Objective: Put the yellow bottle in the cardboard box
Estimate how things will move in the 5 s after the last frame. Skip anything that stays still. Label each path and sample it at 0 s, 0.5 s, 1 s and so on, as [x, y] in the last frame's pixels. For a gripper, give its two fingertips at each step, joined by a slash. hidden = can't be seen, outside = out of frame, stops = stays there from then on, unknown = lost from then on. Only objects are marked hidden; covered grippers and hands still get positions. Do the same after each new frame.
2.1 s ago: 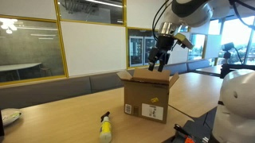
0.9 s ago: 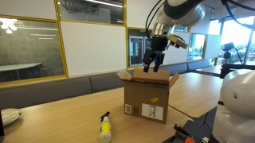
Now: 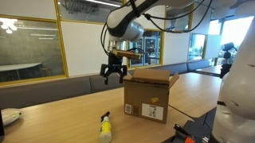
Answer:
yellow spray bottle: [106, 129] [106, 129] [106, 129] [106, 129] [106, 129] [106, 129] [106, 129] [106, 128] [108, 124] [104, 109] [101, 94]
gripper: [121, 83]/[107, 84] [111, 93]/[96, 94] [106, 104]/[92, 104] [110, 111]/[97, 112] [112, 119]/[98, 122] [111, 126]/[98, 128] [113, 130]/[100, 132] [113, 132]/[103, 134] [114, 128]/[105, 129] [112, 111]/[103, 112] [105, 96]/[96, 97]

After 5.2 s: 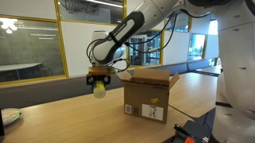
yellow spray bottle: [99, 87] [108, 75] [120, 67] [132, 66] [142, 68] [146, 73] [148, 78] hidden hidden hidden hidden
gripper: [103, 90]/[94, 90] [110, 75]/[100, 75] [125, 69]/[117, 68] [136, 66]/[128, 66] [146, 69]/[138, 71] [151, 75]/[144, 78] [153, 80]/[148, 83] [152, 84]/[147, 88] [152, 83]/[146, 88] [152, 80]/[145, 84] [153, 74]/[144, 77]

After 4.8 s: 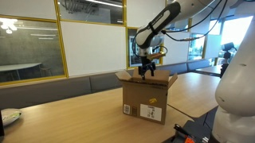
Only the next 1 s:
gripper: [152, 76]/[144, 80] [157, 71]/[146, 74] [169, 74]/[157, 76]

